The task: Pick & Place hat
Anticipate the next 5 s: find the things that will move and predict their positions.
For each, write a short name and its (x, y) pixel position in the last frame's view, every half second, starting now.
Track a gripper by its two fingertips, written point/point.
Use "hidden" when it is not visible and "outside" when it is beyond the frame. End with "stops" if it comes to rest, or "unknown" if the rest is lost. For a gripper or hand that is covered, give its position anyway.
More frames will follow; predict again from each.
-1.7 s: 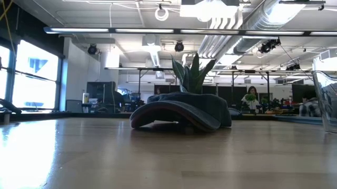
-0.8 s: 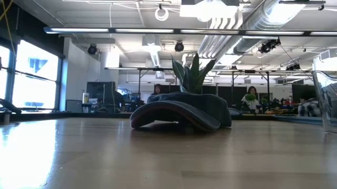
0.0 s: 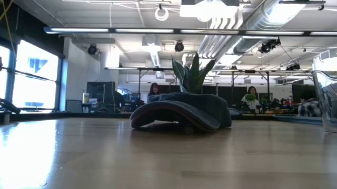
purple cap: hidden hidden hidden hidden hidden hidden (211, 0) (211, 2) (224, 12) (224, 12) (222, 10)

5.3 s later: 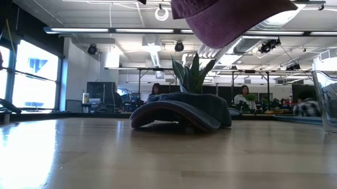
purple cap: (226, 12) (174, 5) (91, 3) hidden hidden hidden hidden hidden hidden hidden hidden

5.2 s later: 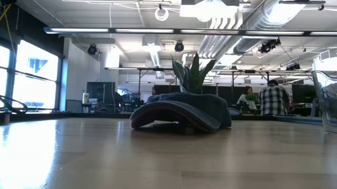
robot's left gripper: outside outside outside outside outside outside outside outside outside outside (85, 16)/(85, 16)
robot's right gripper: outside outside outside outside outside outside outside outside outside outside outside/(218, 13)

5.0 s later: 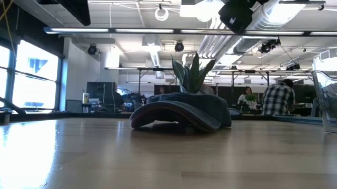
blue denim cap: (183, 110) (183, 110) (183, 110) (185, 111) (187, 111) (189, 110) (191, 110) (191, 110) (191, 111) (190, 108) (192, 107)
maroon cap: (180, 114) (180, 114) (180, 114) (182, 114) (184, 114) (186, 114) (187, 114) stops
robot's left gripper: (85, 16)/(85, 16) (51, 7)/(51, 7) outside outside outside outside outside outside stops
robot's right gripper: outside/(218, 13) (186, 30)/(175, 49) (152, 98)/(152, 86) (159, 109)/(157, 96) (160, 108)/(161, 97) (166, 101)/(167, 93) (178, 91)/(179, 90) (162, 110)/(163, 104) (165, 113)/(166, 101) (167, 101)/(169, 91) (175, 96)/(177, 89)

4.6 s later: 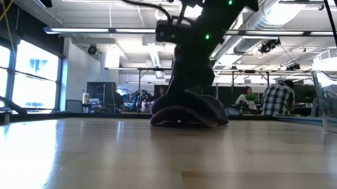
blue denim cap: (190, 108) (192, 106) (193, 98) (197, 78) (205, 84) (202, 98) (201, 101) (204, 101) (206, 94) (204, 74) (200, 43)
maroon cap: (187, 114) (189, 114) (190, 113) (188, 108) (187, 112) (183, 115) (182, 115) (191, 114) (198, 114) (201, 110) (193, 102)
robot's right gripper: (168, 95)/(170, 86) (176, 94)/(179, 88) (182, 78)/(182, 78) (191, 32)/(191, 32) (207, 7)/(207, 7) (187, 19)/(186, 26) (159, 79)/(166, 74) (172, 87)/(178, 74) (201, 79)/(204, 75) (208, 47)/(208, 47) (211, 3)/(212, 3)

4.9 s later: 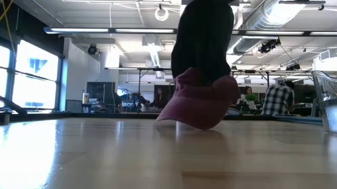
blue denim cap: (202, 46) (189, 31) (168, 14) (147, 3) hidden hidden (208, 15) (243, 45) (224, 77) (212, 81) (200, 84)
maroon cap: (199, 100) (169, 109) (151, 114) stops
robot's left gripper: outside outside outside outside outside outside outside outside (143, 18)/outside (164, 30)/(173, 11) (162, 49)/(162, 48)
robot's right gripper: (214, 10)/(214, 10) outside outside outside outside outside outside (205, 43)/(205, 43) (202, 41)/(202, 42) (199, 40)/(199, 41) (201, 52)/(202, 62)

